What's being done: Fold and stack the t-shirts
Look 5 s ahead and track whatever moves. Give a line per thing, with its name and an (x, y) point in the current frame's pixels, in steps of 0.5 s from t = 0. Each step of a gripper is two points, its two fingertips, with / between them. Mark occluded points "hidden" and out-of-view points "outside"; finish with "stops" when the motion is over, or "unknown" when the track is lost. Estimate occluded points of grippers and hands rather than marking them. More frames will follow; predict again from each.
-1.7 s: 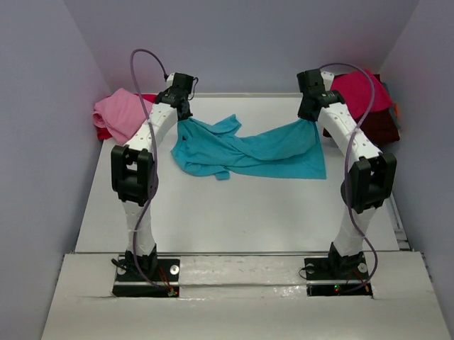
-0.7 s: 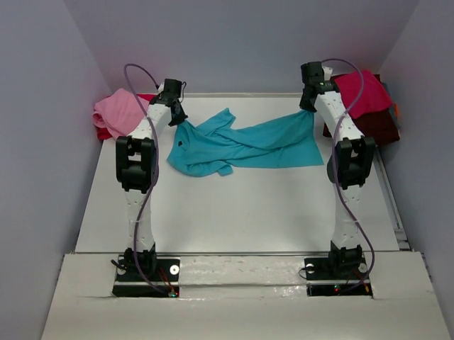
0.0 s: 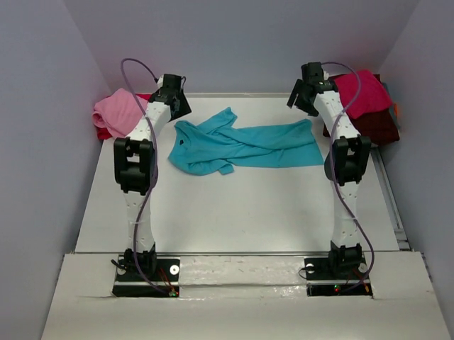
left gripper: (177, 118)/(191, 111) (182, 134)/(198, 129) (186, 147)/(204, 143) (184, 146)/(203, 142) (184, 148)/(202, 145) (184, 153)/(203, 149) (183, 140)/(200, 136) (181, 124)/(196, 117) (180, 120)/(194, 114) (180, 120)/(194, 114) (175, 125)/(189, 119)
right gripper: (288, 106)/(309, 115) (294, 122)/(314, 130) (300, 136)/(315, 142) (304, 136)/(308, 138) (301, 117)/(304, 118) (294, 111)/(297, 112) stops

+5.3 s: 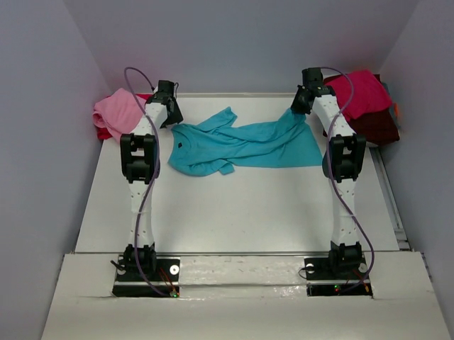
left gripper: (170, 126)/(183, 120) (187, 115)/(204, 112) (192, 131)/(206, 128) (189, 130)/(204, 127) (188, 128)/(203, 125) (187, 130)/(203, 127) (189, 131)/(204, 127) (189, 130)/(204, 127) (190, 132)/(204, 130) (194, 134)/(201, 132) (196, 133)/(199, 132)

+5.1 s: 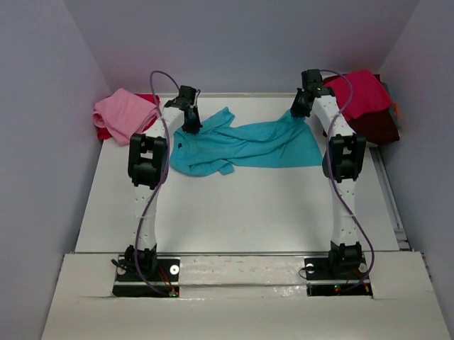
teal t-shirt: (243, 144) (244, 141) (245, 140) (241, 136) (241, 136) (245, 151) (231, 173) (227, 189) (225, 198) (229, 191) (234, 179)
left gripper: (196, 132)/(199, 132) (192, 120)/(194, 119) (185, 113)/(187, 112) (177, 105)/(180, 104) (169, 108)/(172, 106) (155, 140)/(158, 138) (128, 165)/(131, 162) (109, 171)/(112, 168) (108, 166)/(111, 164) (137, 149)/(140, 147) (160, 140)/(162, 138)
right gripper: (292, 114)/(295, 115) (296, 104)/(299, 105) (299, 100)/(302, 101) (306, 99)/(309, 101) (316, 101)/(318, 103) (330, 113)/(332, 116) (338, 135)/(340, 138) (347, 154)/(349, 157) (348, 164)/(350, 167) (334, 154)/(337, 157) (323, 138)/(326, 140)

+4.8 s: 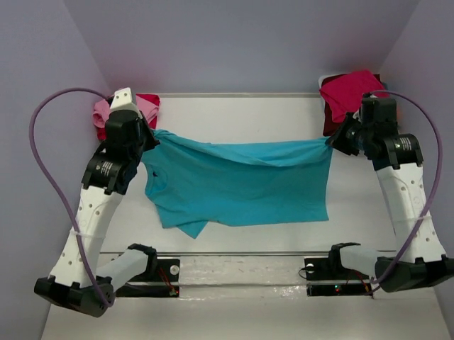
teal t-shirt: (234, 183) (235, 173) (235, 165) (234, 162) stops
left gripper: (157, 144)/(160, 142) (165, 133)/(167, 130) (170, 119)/(172, 117) (174, 109)/(176, 107) (181, 108)/(184, 106) (179, 110)/(187, 106) (176, 128)/(196, 121) (184, 163)/(206, 156) (181, 207)/(198, 199) (192, 212)/(207, 204) (192, 211)/(207, 202)
right gripper: (326, 142)/(328, 144) (320, 130)/(322, 132) (314, 120)/(316, 122) (306, 115)/(308, 117) (301, 112)/(305, 115) (298, 110)/(309, 117) (293, 122)/(307, 131) (293, 153)/(302, 158) (293, 177)/(302, 182) stops

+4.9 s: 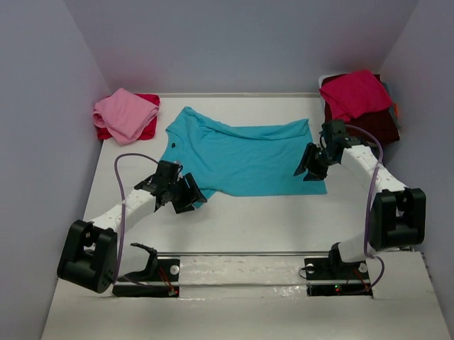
left gripper: (193, 210)/(207, 202) (190, 212)/(204, 203) (193, 211)/(205, 203) (196, 208)/(204, 203) (197, 207)/(201, 204) (198, 205)/(200, 204) (192, 207)/(194, 206) (186, 216)/(188, 214) (181, 219)/(183, 217) (174, 214)/(176, 213) (168, 214)/(170, 212)
right gripper: (294, 176)/(303, 181) (293, 177)/(302, 182) (292, 178)/(302, 183) (292, 177)/(301, 182) (292, 178)/(301, 182) (292, 178)/(301, 182) (292, 181)/(301, 185) (291, 179)/(299, 183) (295, 179)/(305, 184) (306, 186)/(318, 191) (314, 193)/(327, 198)

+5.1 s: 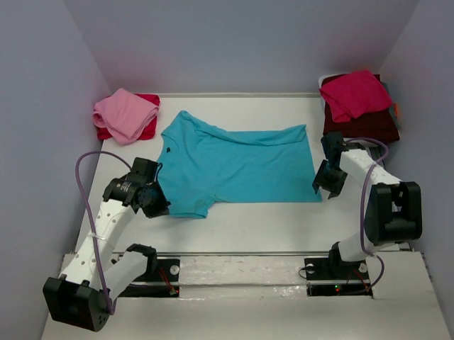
teal t-shirt: (229, 166) (228, 169) (227, 170) (226, 171) (227, 171) (227, 171) (225, 171) (223, 171) (223, 171) (224, 175) (224, 180)
left gripper: (167, 215)/(170, 212) (164, 223)/(172, 218) (168, 214)/(178, 209) (175, 199)/(185, 193) (173, 190)/(182, 185) (160, 187)/(169, 181) (154, 179)/(163, 173) (161, 175)/(169, 170) (174, 177)/(182, 174) (176, 186)/(184, 183) (175, 198)/(182, 195)
right gripper: (316, 194)/(328, 199) (316, 194)/(328, 199) (310, 194)/(321, 199) (301, 195)/(313, 201) (298, 197)/(310, 202) (304, 195)/(315, 201) (308, 182)/(320, 188) (302, 175)/(313, 179) (288, 178)/(299, 183) (286, 187)/(296, 192) (287, 198)/(298, 203)

